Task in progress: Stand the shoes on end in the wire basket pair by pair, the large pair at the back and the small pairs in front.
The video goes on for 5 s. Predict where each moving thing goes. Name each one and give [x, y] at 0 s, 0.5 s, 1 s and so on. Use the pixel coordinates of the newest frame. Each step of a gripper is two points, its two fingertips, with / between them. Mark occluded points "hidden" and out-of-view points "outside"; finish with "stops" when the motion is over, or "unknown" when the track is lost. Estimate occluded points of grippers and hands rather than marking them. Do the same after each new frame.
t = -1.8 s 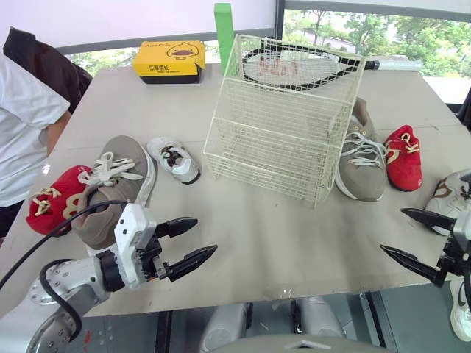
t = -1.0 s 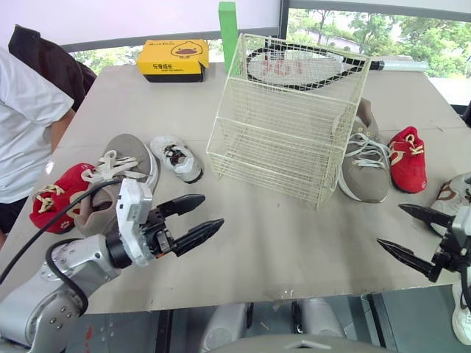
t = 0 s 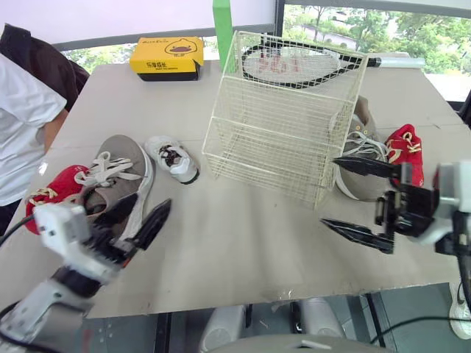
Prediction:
cream wire basket: [283, 118] [285, 117] [286, 117] [287, 118] [279, 120] [265, 120] [255, 120] [258, 118] [263, 118] [268, 118] [272, 118]
large grey sneaker: [116, 191] [116, 192] [116, 193] [116, 193] [113, 195] [107, 198] [101, 202] [104, 201] [109, 199] [114, 197] [121, 195]
small white sneaker: [171, 160] [172, 159] [174, 159] [174, 159] [171, 160] [166, 162] [160, 164] [162, 163] [167, 162] [172, 160] [176, 159]
small white sneaker: hidden hidden [454, 205] hidden hidden [442, 196] hidden hidden hidden [453, 201] [455, 202]
small red shoe: [59, 200] [59, 200] [58, 200] [58, 200] [54, 202] [48, 207] [43, 211] [45, 210] [51, 205] [57, 201] [62, 198]
left gripper: [138, 194]/[171, 199] [126, 201]/[160, 212] [114, 207]/[149, 225] [159, 213]/[185, 249] [185, 214]/[208, 256] [187, 213]/[210, 252] [174, 227]/[199, 264] [135, 210]/[169, 229] [117, 220]/[153, 227] [100, 229]/[136, 226] [93, 224]/[135, 218]
right gripper: [332, 160]/[320, 220] [322, 157]/[309, 208] [311, 154]/[299, 196] [295, 168]/[289, 189] [290, 177]/[288, 187] [291, 176]/[291, 185] [280, 179]/[280, 187] [280, 128]/[275, 180] [289, 141]/[285, 195] [297, 155]/[295, 210] [300, 160]/[299, 215]

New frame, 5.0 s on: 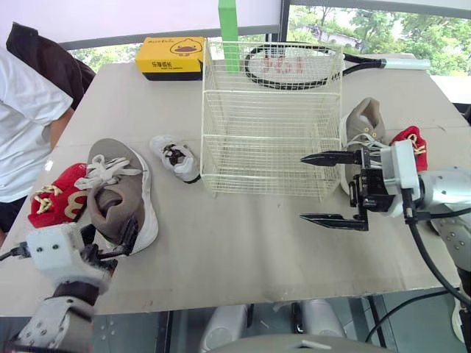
cream wire basket: [272, 118] [269, 118] [272, 117] [255, 116] [247, 115] [245, 114] [246, 113] [250, 113] stops
large grey sneaker: [121, 195] [121, 193] [96, 74] [237, 93] [321, 108] [305, 78] [280, 60] [256, 54] [252, 22] [248, 12] [243, 31]
large grey sneaker: [364, 151] [363, 151] [366, 152] [352, 147] [345, 144] [343, 142] [344, 141] [347, 141] stops
small white sneaker: [176, 159] [174, 159] [175, 157] [158, 162] [150, 164] [150, 164] [152, 163] [157, 160] stops
small white sneaker: [455, 202] [453, 201] [453, 201] [445, 192] [441, 187] stops
small red shoe: [62, 198] [61, 199] [63, 197] [39, 212] [27, 220] [30, 219] [34, 217] [40, 214] [41, 213] [42, 213] hidden
left gripper: [93, 224]/[135, 218] [101, 219]/[119, 213] [53, 119]/[81, 110] [176, 96]/[186, 107] [254, 84]/[253, 106] [202, 87]/[206, 96] [188, 89]/[195, 87] [223, 73]/[230, 68] [212, 27]/[220, 26] [199, 1]/[208, 3] [180, 3]/[192, 12]
right gripper: [300, 160]/[299, 215] [295, 160]/[296, 217] [291, 113]/[284, 166] [316, 73]/[309, 117] [326, 76]/[323, 97] [320, 53]/[319, 63] [307, 38]/[305, 47] [306, 64]/[298, 78] [345, 84]/[323, 111] [370, 97]/[339, 132] [376, 100]/[344, 136]

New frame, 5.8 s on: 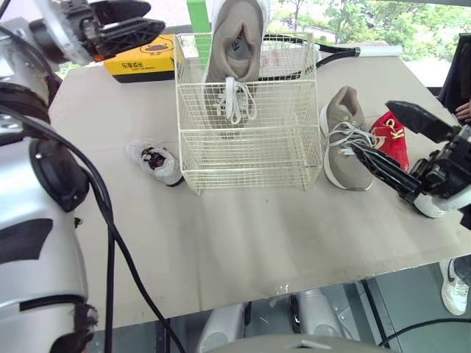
cream wire basket: [248, 112] [249, 113] [254, 114] [253, 113] [248, 113] [251, 111] [265, 110] [261, 111] [250, 113] [241, 114] [235, 120]
large grey sneaker: [234, 63] [236, 63] [242, 64] [241, 64] [235, 64] [238, 63] [254, 60] [249, 61] [236, 64] [226, 65] [219, 74]
large grey sneaker: [347, 140] [347, 141] [351, 142] [352, 144] [353, 145] [356, 142] [362, 134] [360, 77] [339, 4] [305, 7] [275, 26]
small white sneaker: [155, 162] [157, 162] [161, 161] [160, 162] [157, 163] [159, 161] [170, 156] [167, 159] [160, 163] [152, 166] [149, 171]
small white sneaker: [437, 184] [437, 185] [442, 187] [441, 187] [436, 185] [441, 187] [452, 194] [450, 192] [443, 187] [434, 180] [423, 179]
small red shoe: hidden [41, 212] [47, 209] [46, 210] [41, 213] [44, 210] [59, 201] [56, 205] [47, 213] [38, 221] [37, 227]
left gripper: [151, 7]/[165, 25] [223, 130]/[226, 156] [262, 173]/[276, 213] [260, 169]/[277, 207] [259, 173]/[275, 211] [258, 179]/[273, 216] [258, 178]/[272, 216] [243, 170]/[260, 205] [219, 156]/[241, 191] [197, 146]/[226, 176] [193, 141]/[224, 169]
right gripper: [386, 104]/[350, 143] [400, 118]/[363, 148] [386, 128]/[361, 150] [361, 137]/[356, 143] [361, 136]/[358, 143] [366, 135]/[364, 141] [372, 130]/[370, 136] [376, 75]/[372, 79] [357, 0]/[352, 0] [318, 0]/[313, 0] [303, 1]/[298, 7]

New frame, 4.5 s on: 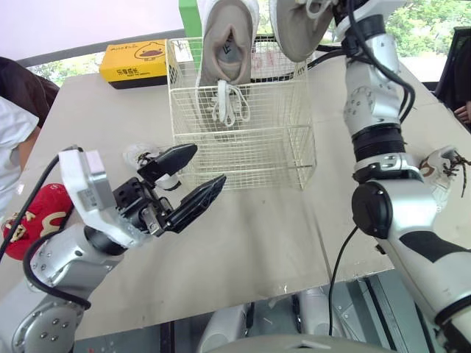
cream wire basket: [241, 114] [235, 120] [232, 121] [229, 122] [230, 121] [241, 118] [262, 116] [266, 115] [270, 115] [273, 115] [276, 114]
large grey sneaker: [226, 65] [219, 74] [210, 73] [202, 72] [201, 70] [212, 67] [235, 65] [240, 64] [245, 64] [248, 63] [252, 62]
large grey sneaker: [305, 7] [275, 26] [266, 37] [257, 49] [257, 59] [270, 64] [292, 64] [297, 64] [302, 63] [305, 63] [308, 62]
small white sneaker: [152, 166] [149, 171] [146, 174] [143, 176] [143, 176] [151, 171] [169, 163] [173, 161] [176, 160] [175, 157] [166, 136]
small white sneaker: [434, 180] [423, 179] [419, 178] [415, 178] [420, 180] [434, 187] [454, 198] [459, 201] [461, 203] stops
small red shoe: [38, 221] [37, 227] [33, 231] [29, 236] [29, 235] [38, 225] [60, 208] [63, 204] [64, 202] [66, 199] [69, 198]
left gripper: [197, 146]/[226, 176] [193, 141]/[224, 169] [190, 145]/[221, 173] [188, 150]/[219, 177] [188, 153]/[217, 180] [197, 160]/[223, 188] [218, 177]/[239, 207] [174, 178]/[202, 191] [157, 174]/[190, 174] [170, 166]/[201, 165] [165, 147]/[193, 144]
right gripper: [318, 0]/[313, 0] [303, 1]/[298, 7] [289, 28]/[284, 33] [276, 54]/[270, 59] [302, 57]/[280, 69] [349, 74]/[311, 94] [384, 135]/[351, 157] [357, 164]/[336, 203] [339, 166]/[326, 217] [341, 156]/[329, 210] [345, 135]/[329, 190]

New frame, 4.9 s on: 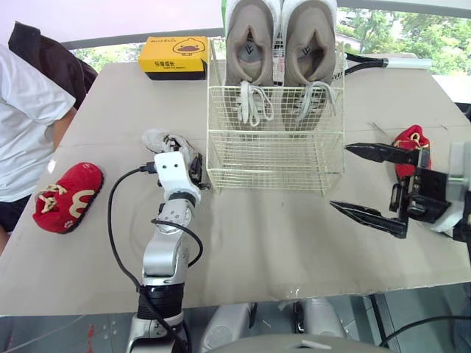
cream wire basket: [275, 114] [278, 113] [263, 114] [256, 110] [250, 110] [246, 111] [251, 111] [256, 110] [257, 110] [258, 110] [262, 111]
large grey sneaker: [251, 63] [254, 61] [235, 63] [226, 56] [220, 56] [217, 58] [224, 59] [230, 59] [231, 59] [231, 59] [235, 60]
large grey sneaker: [308, 63] [311, 62] [294, 61] [288, 54] [281, 54] [276, 55] [281, 56] [286, 57] [287, 58] [288, 58] [292, 59]
small white sneaker: [172, 154] [140, 68] [266, 160] [291, 185] [288, 175] [275, 139] [250, 95] [230, 63] [233, 82] [237, 100] [241, 112]
small white sneaker: [462, 206] [461, 205] [451, 196] [448, 190] [441, 184] [436, 181] [440, 183] [443, 184] [445, 186] [447, 187] [450, 190]
small red shoe: [68, 198] [69, 196] hidden [41, 208] hidden [37, 219] [44, 215] [50, 211] [51, 209] [52, 208] [57, 205]
left gripper: [174, 157]/[199, 154] [132, 107]/[165, 103] [219, 154]/[219, 192] [253, 168]/[248, 200] [237, 161]/[233, 183] [211, 136]/[216, 144] [218, 99]/[225, 103] [221, 71]/[229, 71] [206, 75]/[213, 82] [192, 80]/[198, 92] [227, 119]/[235, 141]
right gripper: [344, 147]/[330, 202] [345, 86]/[324, 140] [316, 105]/[325, 158] [287, 146]/[291, 178] [294, 157]/[293, 176] [298, 136]/[289, 157] [302, 118]/[286, 150] [311, 105]/[287, 146] [332, 115]/[307, 157] [354, 125]/[327, 167] [399, 153]/[366, 183]

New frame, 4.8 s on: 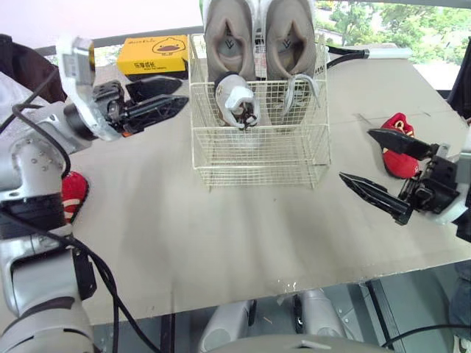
cream wire basket: [259, 110] [266, 112] [264, 113] [264, 113] [257, 115] [252, 114] [244, 116] [242, 118] [241, 118] [248, 117] [254, 116]
large grey sneaker: [232, 59] [240, 61] [237, 62] [236, 62] [227, 64] [223, 63] [210, 66] [212, 68] [210, 68] [218, 66] [225, 65]
large grey sneaker: [289, 58] [296, 61] [294, 62] [294, 62] [285, 62] [281, 62] [266, 64] [267, 65] [267, 65] [275, 64] [283, 63]
small white sneaker: [238, 112] [245, 113] [242, 114] [242, 114] [235, 115] [232, 114] [222, 117] [224, 119] [223, 119] [228, 118] [233, 118]
small white sneaker: [448, 188] [453, 192] [452, 190] [455, 189] [456, 123] [341, 46] [289, 77] [284, 114] [283, 114] [290, 114] [296, 114]
small red shoe: [53, 207] [63, 203] [58, 208] [58, 209] [51, 215] [46, 218] [38, 224] [39, 225] [36, 226] [42, 221] [54, 215]
left gripper: [183, 82]/[188, 99] [293, 174]/[306, 204] [303, 173]/[311, 209] [306, 173]/[313, 212] [303, 163]/[311, 200] [249, 128]/[265, 157] [191, 135]/[216, 158] [193, 153]/[214, 182] [88, 188]/[118, 186] [33, 220]/[66, 211] [20, 232]/[43, 225]
right gripper: [367, 132]/[339, 174] [446, 185]/[406, 198] [455, 171]/[442, 188] [461, 175]/[457, 185] outside [358, 35]/[350, 39] [305, 82]/[297, 89] [321, 101]/[280, 126] [290, 159]/[283, 212] [270, 159]/[270, 217] [263, 149]/[262, 205]

